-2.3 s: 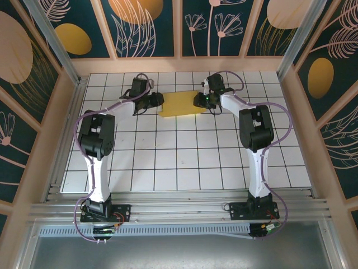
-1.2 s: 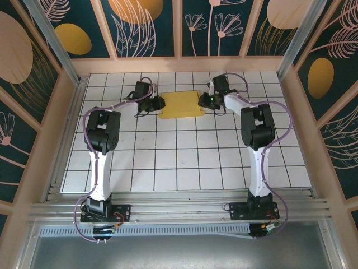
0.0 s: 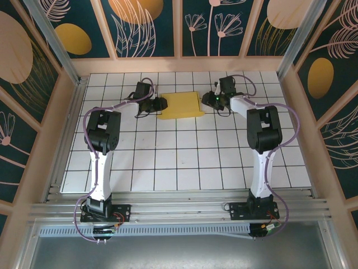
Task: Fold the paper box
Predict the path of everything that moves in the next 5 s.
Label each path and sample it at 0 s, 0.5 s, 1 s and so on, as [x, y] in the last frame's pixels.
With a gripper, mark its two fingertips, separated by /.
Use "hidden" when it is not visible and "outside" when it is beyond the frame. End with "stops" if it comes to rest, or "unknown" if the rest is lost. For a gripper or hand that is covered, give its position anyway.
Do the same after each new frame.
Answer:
yellow paper box: [180, 105] [180, 105] [180, 104] [181, 104] [183, 103] [185, 102] [182, 102] [179, 102] [178, 102] [176, 101] [188, 103]
robot's left gripper: [159, 106]/[165, 105] [160, 106]/[167, 104] [159, 105]/[166, 103] [156, 102]/[164, 98] [163, 102]/[169, 97] [171, 105]/[173, 101] [169, 103]/[171, 99] [164, 108]/[165, 104] [165, 108]/[165, 103] [162, 105]/[163, 95] [121, 66]/[134, 63]
robot's right gripper: [203, 101]/[208, 104] [196, 103]/[201, 105] [196, 103]/[198, 104] [199, 103]/[200, 104] [204, 103]/[205, 104] [204, 103]/[205, 104] [209, 99]/[217, 103] [181, 126]/[187, 108] [180, 112]/[182, 103] [181, 108]/[182, 103] [193, 105]/[194, 98]

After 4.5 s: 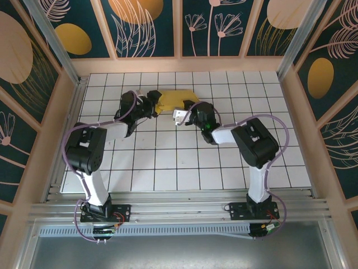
yellow paper box: [176, 101] [188, 103] [193, 116] [194, 124] stops
robot's left gripper: [162, 104]/[162, 94] [122, 66]/[134, 64] [155, 99]/[164, 109] [162, 108]/[168, 121] [169, 107]/[171, 115] [172, 111]/[173, 113] [173, 110]/[173, 110] [176, 109]/[176, 109] [173, 111]/[175, 111] [170, 110]/[174, 111] [163, 103]/[167, 105]
robot's right gripper: [181, 108]/[182, 103] [193, 104]/[194, 97] [193, 123]/[194, 117] [193, 127]/[194, 121] [193, 126]/[194, 120] [193, 126]/[194, 120] [193, 126]/[194, 120] [194, 124]/[195, 119] [193, 124]/[194, 119] stops

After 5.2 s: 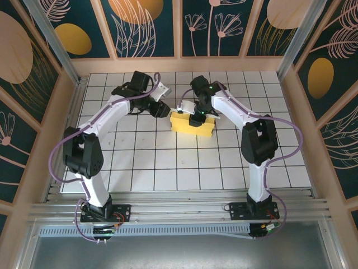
robot's left gripper: [165, 109]/[169, 112] [165, 108]/[169, 111] [168, 110]/[169, 111] [170, 109]/[170, 109] [170, 109]/[170, 109] [171, 109]/[171, 109] [171, 110]/[171, 110] [172, 111]/[172, 111] stops
robot's right gripper: [191, 124]/[192, 119] [191, 124]/[192, 119] [191, 124]/[192, 119] [191, 124]/[192, 119] [191, 124]/[192, 119] [191, 124]/[192, 119] [192, 124]/[193, 119] [192, 123]/[193, 119] [188, 122]/[190, 114] [192, 102]/[199, 94] [217, 114]/[224, 106]

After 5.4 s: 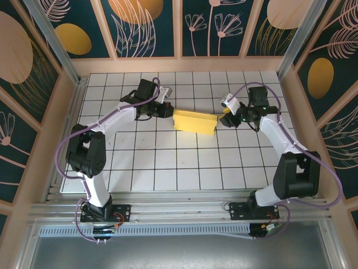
robot's right gripper: [220, 118]/[224, 112] [218, 115]/[220, 111] [218, 115]/[219, 114] [217, 112]/[217, 112] [216, 105]/[216, 105] [216, 105]/[216, 105] [216, 105]/[216, 105] [215, 107]/[215, 107] [215, 108]/[215, 108] [216, 111]/[216, 111] [212, 116]/[218, 116]

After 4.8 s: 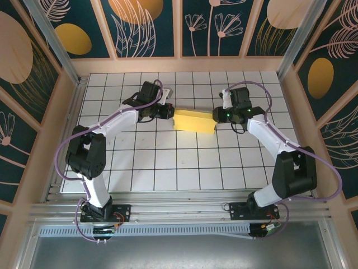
yellow paper box: [195, 121] [197, 122] [199, 122] [199, 122] [199, 122] [199, 118] [201, 113] stops
robot's left gripper: [173, 113]/[173, 113] [176, 114]/[176, 114] [176, 115]/[176, 115] [176, 115]/[176, 115] [177, 115]/[177, 115] [177, 115]/[177, 115] [176, 118]/[180, 119] [172, 102]/[177, 102] [177, 95]/[183, 94] [181, 99]/[183, 98] [177, 101]/[179, 101]
robot's right gripper: [214, 115]/[217, 114] [218, 110]/[222, 111] [222, 107]/[227, 111] [221, 112]/[226, 118] [220, 110]/[225, 119] [220, 113]/[222, 118] stops

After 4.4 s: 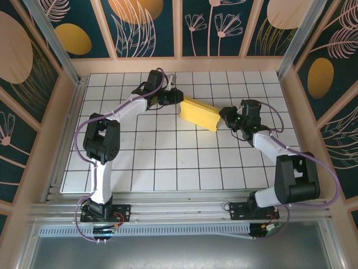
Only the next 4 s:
yellow paper box: [200, 114] [199, 114] [198, 114] [198, 114] [197, 117] [195, 126] [194, 123] [190, 110] [187, 100]
robot's left gripper: [181, 99]/[183, 98] [178, 101]/[180, 101] [176, 101]/[179, 101] [169, 94]/[175, 93] [176, 103]/[179, 103] [170, 135]/[175, 134] [171, 126]/[178, 125] [170, 107]/[176, 105] [143, 89]/[155, 87]
robot's right gripper: [220, 113]/[221, 115] [218, 113]/[220, 116] [218, 114]/[221, 116] [218, 114]/[221, 116] [218, 114]/[220, 115] [218, 136]/[224, 139] [214, 133]/[220, 136] [208, 114]/[210, 116] [219, 91]/[231, 96]

